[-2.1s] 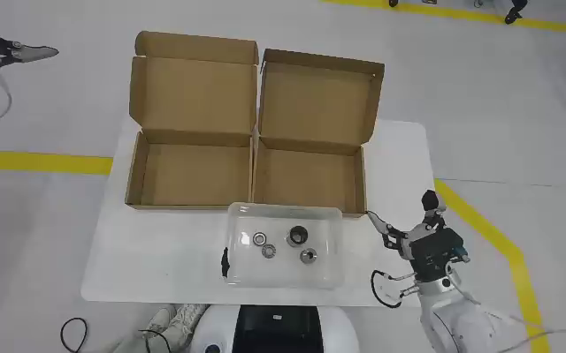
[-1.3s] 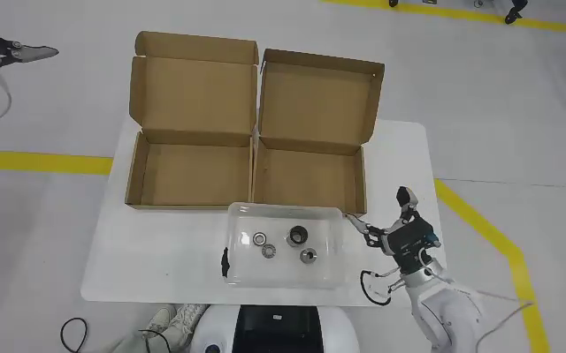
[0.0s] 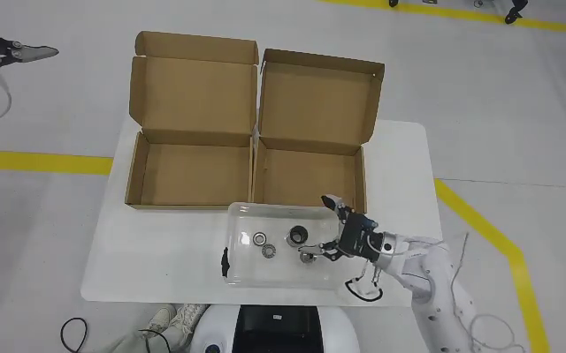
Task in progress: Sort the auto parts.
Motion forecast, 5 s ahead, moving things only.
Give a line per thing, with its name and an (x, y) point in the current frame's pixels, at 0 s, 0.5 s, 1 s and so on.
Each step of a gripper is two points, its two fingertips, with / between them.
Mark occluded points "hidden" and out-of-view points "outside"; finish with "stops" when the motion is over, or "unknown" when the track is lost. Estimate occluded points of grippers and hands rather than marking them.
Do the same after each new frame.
large dark splined metal sleeve: (297, 237) (297, 237) (297, 237) (297, 237) (297, 237) (297, 237) (296, 236) (291, 232) (286, 214) (280, 188) (273, 154)
robot's right gripper: (300, 255)/(322, 197) (291, 266)/(303, 206) (288, 268)/(300, 209) (291, 252)/(301, 219) (290, 263)/(304, 218) (289, 263)/(304, 220) (289, 248)/(295, 231) (285, 245)/(291, 229) (281, 229)/(286, 212) (279, 207)/(283, 186) (265, 175)/(271, 148)

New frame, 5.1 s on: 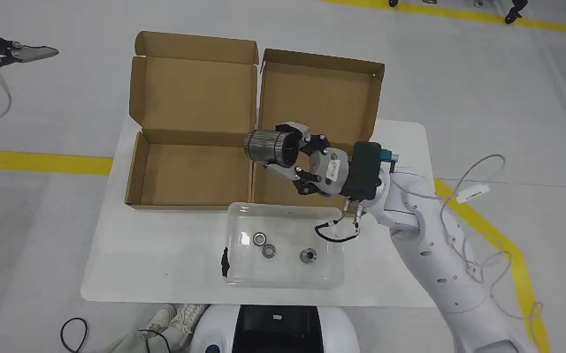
large dark splined metal sleeve: (272, 147) (280, 135) (286, 128) (288, 129) (295, 136) (296, 153) (294, 167) (293, 172) stops
robot's right gripper: (267, 168)/(274, 140) (280, 147)/(289, 115) (281, 150)/(290, 118) (281, 148)/(292, 118) (283, 147)/(295, 129) (282, 165)/(293, 154) (285, 170)/(295, 160) (283, 176)/(293, 167) (278, 180)/(297, 162) (268, 187)/(289, 154) (276, 240)/(290, 183)

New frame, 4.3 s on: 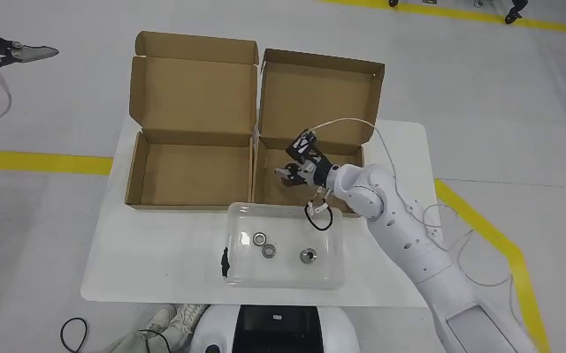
small silver splined cylinder: (308, 256) (308, 256) (308, 256) (308, 256) (308, 256) (308, 256) (308, 256) hidden hidden (295, 240) (286, 221)
robot's right gripper: (273, 175)/(293, 153) (272, 221)/(289, 170) (277, 245)/(289, 187) (277, 245)/(289, 187) (283, 255)/(289, 210) (302, 269)/(307, 227) (306, 268)/(311, 235) (305, 276)/(309, 242) (305, 268)/(309, 247) (299, 259)/(301, 249) (277, 233)/(280, 222)

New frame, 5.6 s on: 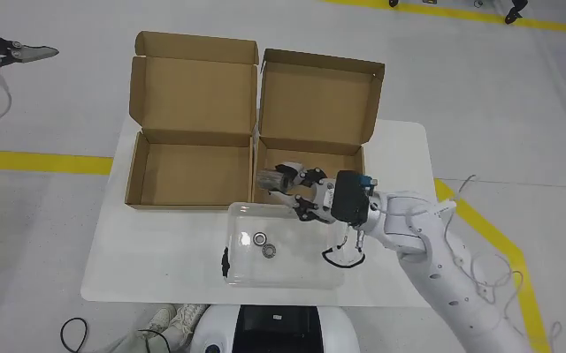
small silver splined cylinder: (272, 180) (279, 160) (294, 133) (295, 131) (296, 129) (307, 144) (319, 162) (321, 175) (317, 177) stops
robot's right gripper: (270, 195)/(273, 181) (278, 174)/(282, 159) (292, 150)/(297, 134) (312, 113)/(317, 92) (291, 140)/(297, 125) (295, 162)/(301, 152) (317, 172)/(323, 164) (314, 179)/(319, 173) (309, 181)/(314, 175) (302, 188)/(319, 167) (285, 196)/(309, 152)

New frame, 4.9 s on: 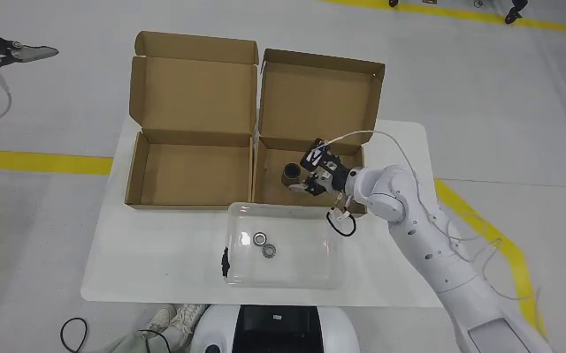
silver roller bearing: (259, 239) (259, 239) (259, 239) hidden hidden hidden hidden hidden hidden hidden (234, 214)
robot's right gripper: (290, 192)/(316, 151) (266, 233)/(281, 175) (263, 237)/(278, 178) (261, 246)/(274, 188) (253, 257)/(261, 208) (256, 263)/(262, 220) (257, 254)/(261, 223) (255, 254)/(259, 229) (254, 247)/(255, 237) (244, 236)/(246, 226) (229, 227)/(231, 217)

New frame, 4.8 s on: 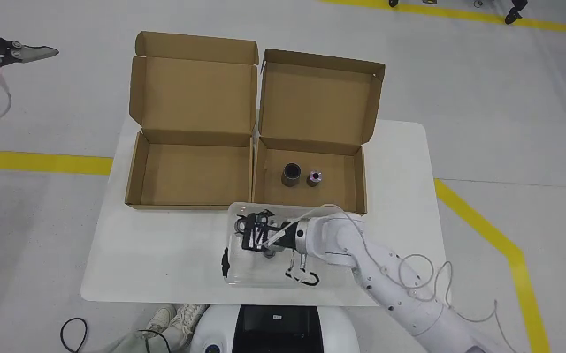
silver roller bearing: (241, 226) (223, 196) (206, 165) (199, 141) (198, 132) (201, 133) (203, 134) hidden hidden hidden hidden
robot's right gripper: (236, 236)/(238, 226) (216, 208)/(219, 196) (200, 181)/(203, 166) (192, 152)/(195, 132) (191, 152)/(194, 132) (191, 152)/(194, 132) (196, 152)/(200, 135) (210, 153)/(214, 143) (212, 166)/(216, 157) (214, 166)/(218, 158) (219, 177)/(223, 169)

